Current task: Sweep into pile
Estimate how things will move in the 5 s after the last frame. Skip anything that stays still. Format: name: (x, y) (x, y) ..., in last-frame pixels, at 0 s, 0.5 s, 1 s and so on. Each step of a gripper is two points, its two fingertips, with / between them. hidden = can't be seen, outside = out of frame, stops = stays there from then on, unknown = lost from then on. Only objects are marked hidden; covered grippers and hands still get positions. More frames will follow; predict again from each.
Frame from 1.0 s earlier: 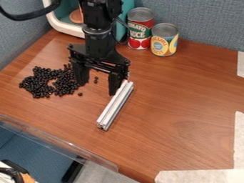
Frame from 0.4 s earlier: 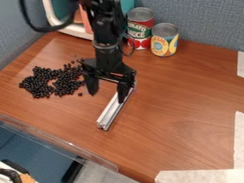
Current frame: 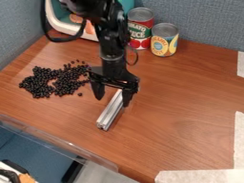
silver aluminum bar: (116, 104) (116, 104) (114, 101) (110, 90) (106, 79) (99, 70) (82, 68) (65, 66) (59, 61) (60, 59) (75, 74)
black beans: (55, 80) (55, 80) (55, 80) (55, 80) (55, 80) (54, 80) (49, 80) (45, 80) stops
black robot gripper: (99, 100)/(125, 107) (106, 104)/(125, 110) (108, 102)/(120, 106) (104, 92)/(117, 95) (100, 81)/(112, 84) (93, 73)/(105, 75) (76, 71)/(88, 73) (59, 69)/(72, 70) (54, 64)/(66, 65) (54, 62)/(67, 63) (69, 77)/(81, 80)

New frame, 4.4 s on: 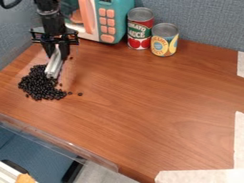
silver aluminum bar: (57, 56) (72, 71) (87, 87) (89, 92) (73, 89) (59, 85) (51, 80) (45, 76) (42, 81) (45, 85) (63, 91)
black beans: (43, 80) (43, 80) (43, 80) (43, 80) (43, 79) (40, 78) (35, 77) (31, 76) stops
black robot gripper: (51, 59)/(64, 60) (66, 74)/(78, 77) (81, 89)/(93, 93) (84, 92)/(94, 98) (69, 89)/(77, 96) (56, 86)/(63, 92) (47, 80)/(55, 86) (42, 76)/(49, 83) (40, 82)/(47, 88) (42, 85)/(50, 91) (59, 91)/(69, 98)

